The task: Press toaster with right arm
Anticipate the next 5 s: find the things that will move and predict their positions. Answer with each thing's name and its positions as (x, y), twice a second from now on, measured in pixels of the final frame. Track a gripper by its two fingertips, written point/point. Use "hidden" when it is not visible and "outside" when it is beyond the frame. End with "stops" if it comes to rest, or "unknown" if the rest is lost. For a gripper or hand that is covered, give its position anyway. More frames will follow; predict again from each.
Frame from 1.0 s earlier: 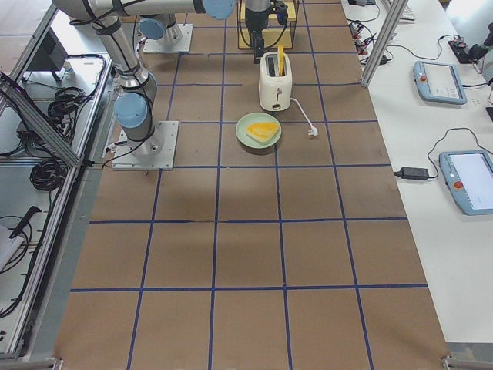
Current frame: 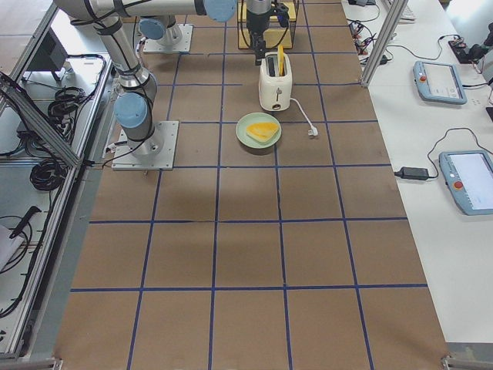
black robot gripper: (257, 66)/(259, 62) (267, 72)/(265, 69) (277, 79)/(271, 76) (283, 83)/(275, 81) (286, 89)/(284, 88) (284, 92)/(283, 92) (283, 94)/(282, 94) (283, 93)/(281, 93) (282, 93)/(281, 93) (280, 94)/(279, 94) (279, 96)/(277, 96)

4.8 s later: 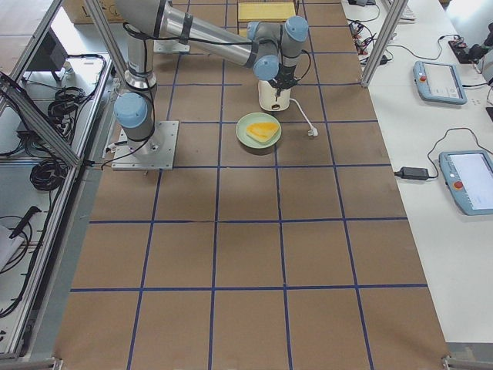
black robot gripper: (279, 95)/(277, 95) (279, 97)/(277, 97) (278, 99)/(277, 99) (278, 101)/(276, 101) (278, 102)/(276, 102) (277, 103)/(276, 103) (280, 102)/(278, 102) (282, 93)/(279, 92) (279, 72)/(277, 70) (273, 63)/(272, 61) (266, 60)/(266, 57)

